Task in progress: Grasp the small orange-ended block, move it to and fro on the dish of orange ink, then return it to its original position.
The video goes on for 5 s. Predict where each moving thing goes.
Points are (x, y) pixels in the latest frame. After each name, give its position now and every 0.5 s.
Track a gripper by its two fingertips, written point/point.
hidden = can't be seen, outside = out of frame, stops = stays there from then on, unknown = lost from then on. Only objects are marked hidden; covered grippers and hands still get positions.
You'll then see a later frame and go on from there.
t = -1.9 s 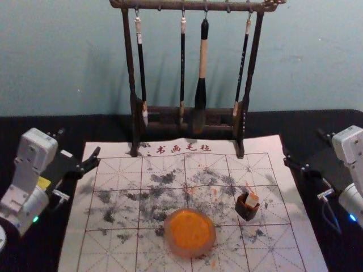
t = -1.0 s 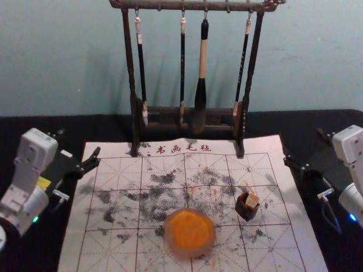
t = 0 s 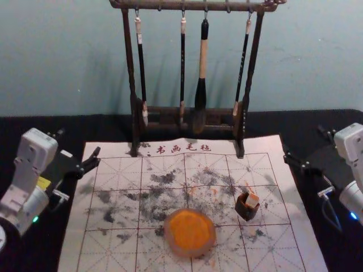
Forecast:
robot's right gripper: (286, 145)/(319, 127) (276, 152)/(307, 129) (253, 191)/(277, 161) (247, 208)/(268, 179) (243, 214)/(263, 186) (243, 213)/(263, 187) (242, 210)/(262, 184) (241, 211)/(260, 185) (240, 211)/(260, 184) (243, 206)/(257, 188) (249, 200)/(253, 194)

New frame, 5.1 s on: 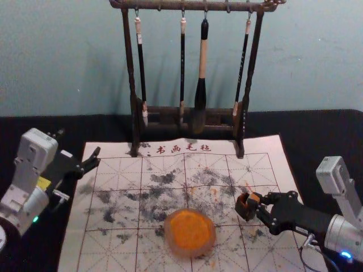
orange-ended ink stick block: (250, 203) (250, 203) (251, 201) (255, 189) (239, 179) (209, 205) (202, 215) (195, 226) (190, 231) (185, 226) (188, 221)
robot's right gripper: (250, 199)/(253, 196) (251, 199)/(253, 196) (251, 195)/(254, 192) (256, 184)/(258, 180) (238, 174)/(241, 171) (208, 199)/(210, 195) (196, 215)/(198, 211) (192, 227)/(193, 223) (187, 234)/(188, 229) (180, 230)/(182, 225) (182, 217)/(183, 212)

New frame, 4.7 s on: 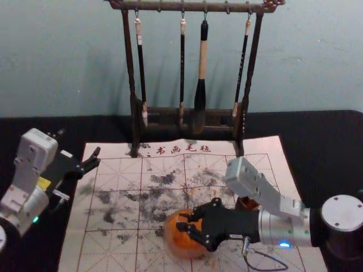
orange-ended ink stick block: (183, 224) (191, 218) (199, 212) (206, 213) (207, 225) (200, 230) (196, 226) (201, 220) (208, 221) (206, 230) (200, 226)
robot's right gripper: (179, 224)/(180, 219) (186, 212)/(187, 208) (200, 204)/(201, 199) (210, 213)/(212, 209) (210, 226)/(210, 221) (202, 232)/(203, 227) (199, 227)/(199, 222) (206, 218)/(207, 213) (213, 222)/(213, 218) (209, 230)/(209, 225) (200, 228)/(201, 223)

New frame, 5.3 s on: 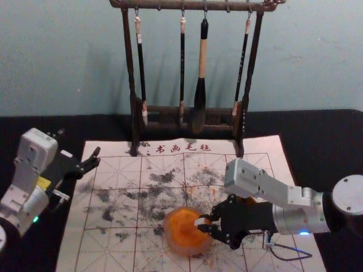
orange-ended ink stick block: (196, 223) (204, 216) (209, 224) (204, 220) (200, 216) (226, 196) (253, 186) (262, 188) (258, 193) (255, 197) (253, 200)
robot's right gripper: (200, 224)/(201, 219) (208, 216)/(209, 212) (212, 225)/(212, 220) (203, 229)/(204, 224) (204, 216)/(205, 211) (224, 198)/(225, 193) (265, 182)/(267, 178) (268, 188)/(270, 184) (261, 192)/(263, 188) (257, 196)/(259, 192) (255, 200)/(257, 196)

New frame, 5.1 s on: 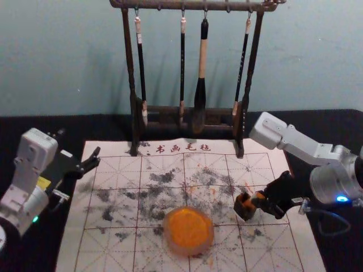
robot's right gripper: (254, 200)/(256, 197) (254, 201)/(256, 197) (254, 201)/(256, 197) (254, 202)/(256, 197) (250, 209)/(258, 190) (247, 215)/(261, 184) (247, 166)/(271, 141) (291, 147)/(326, 131) (297, 167)/(333, 153) stops

